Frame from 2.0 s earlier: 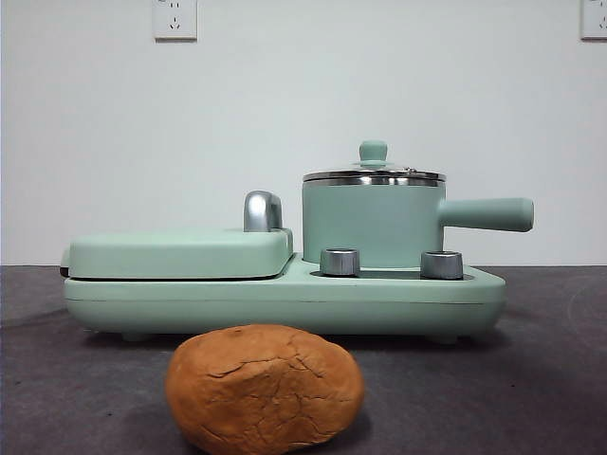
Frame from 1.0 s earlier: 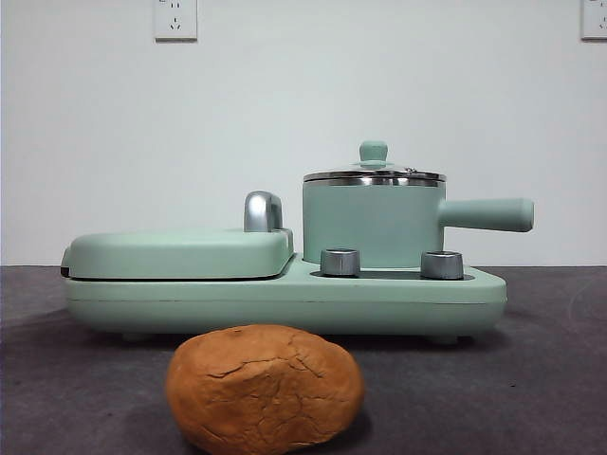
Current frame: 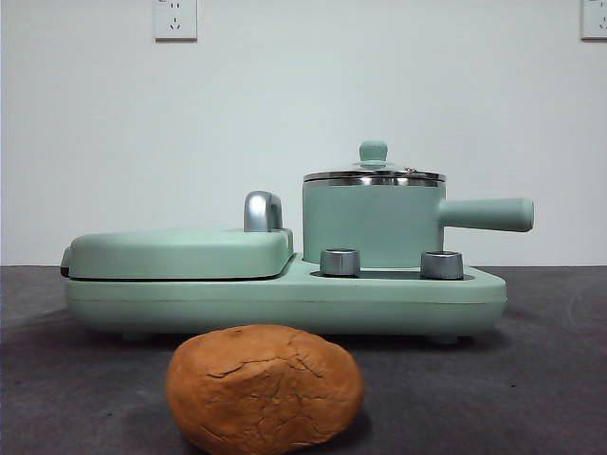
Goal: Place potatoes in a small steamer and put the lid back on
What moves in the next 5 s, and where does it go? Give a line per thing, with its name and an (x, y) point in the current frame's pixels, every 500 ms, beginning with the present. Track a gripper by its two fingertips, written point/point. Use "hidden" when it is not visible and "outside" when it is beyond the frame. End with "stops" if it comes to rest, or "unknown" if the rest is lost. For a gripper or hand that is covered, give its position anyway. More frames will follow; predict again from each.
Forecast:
glass pot lid with green knob: (374, 167) (374, 167) (374, 167) (374, 167) (374, 167) (374, 167) (374, 167) (370, 155) (351, 110) (321, 53) (258, 57)
left gripper: outside (196, 42)/(232, 15) (272, 87)/(311, 67) (339, 120)/(379, 107) (357, 148)/(396, 142) (359, 160)/(393, 156) (384, 157)/(389, 154) (380, 143)/(385, 139) (359, 91)/(365, 88) (320, 29)/(327, 25) (266, 27)/(274, 22)

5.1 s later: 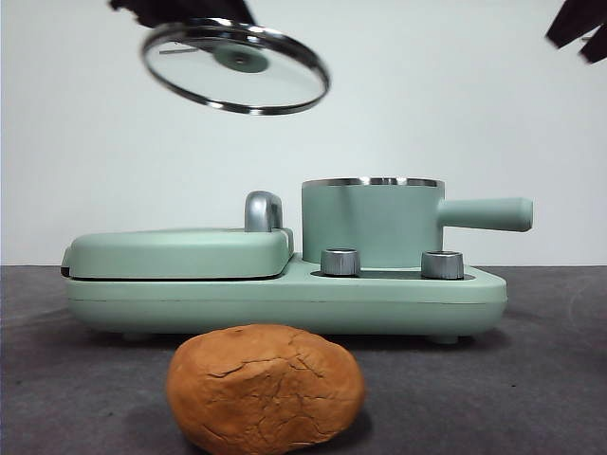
glass pot lid with green knob: (236, 65) (176, 46) (173, 47) (173, 47) (173, 47) (173, 47) (173, 47) (174, 46) (176, 44) (177, 43) (208, 54)
brown potato: (265, 390) (265, 390) (265, 390) (260, 386) (299, 316) (382, 171) (389, 121) (375, 159) hidden hidden hidden
left gripper: (249, 34)/(256, 29) (188, 15)/(195, 10) (185, 16)/(193, 11) (185, 16)/(193, 11) (185, 16)/(193, 11) (185, 16)/(193, 11) (185, 16)/(193, 11) (187, 15)/(194, 10) (189, 13)/(196, 9) (189, 13)/(197, 8) (220, 25)/(228, 20)
right gripper: (551, 43)/(585, 59) (438, 119)/(464, 131) (325, 272)/(360, 259) (276, 391)/(315, 361) (314, 343)/(362, 314) (380, 181)/(434, 174) (382, 126)/(428, 128) (366, 187)/(403, 185) (359, 205)/(394, 204) (367, 141)/(414, 144) (435, 78)/(487, 82)

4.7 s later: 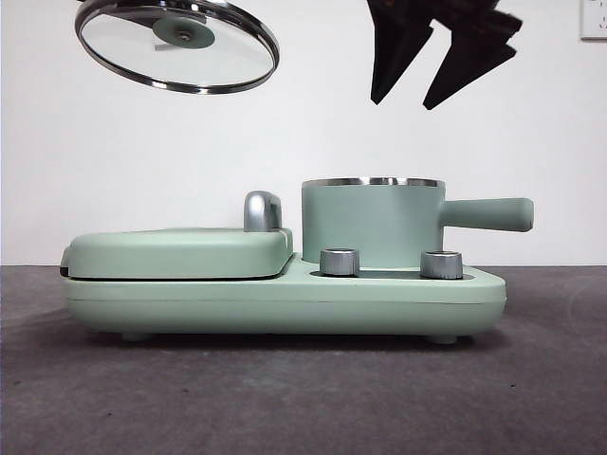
glass pot lid with green knob: (177, 43) (228, 61) (282, 90) (338, 139) (364, 150) (368, 159) (372, 163) stops
left gripper: (190, 12)/(197, 8) (240, 32)/(247, 28) (294, 64)/(301, 60) (350, 119)/(356, 114) (375, 133)/(381, 129) (380, 146)/(385, 142) (383, 154)/(388, 150) stops
right gripper: (376, 101)/(428, 107) (473, 64)/(525, 66) (550, 34)/(602, 33) outside outside outside outside outside outside outside outside

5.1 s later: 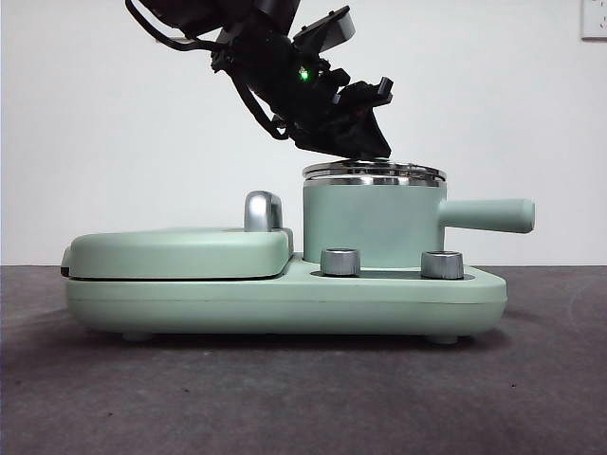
left gripper: (386, 155)/(391, 152) (389, 155)/(394, 151) (381, 157)/(392, 154) (353, 147)/(389, 143) (308, 72)/(339, 57) (203, 59)/(234, 31) (106, 55)/(136, 26) (99, 44)/(113, 31) (71, 24)/(77, 19) outside outside
right gripper: outside outside outside outside outside (549, 60)/(595, 70) (494, 80)/(543, 91) (505, 73)/(527, 79) (510, 70)/(520, 74) stops

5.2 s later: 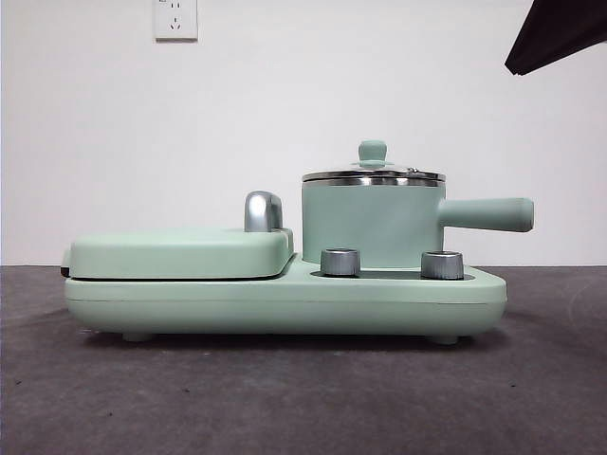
right gripper: (509, 69)/(519, 73) (527, 69)/(535, 72) outside outside outside outside outside outside outside outside outside

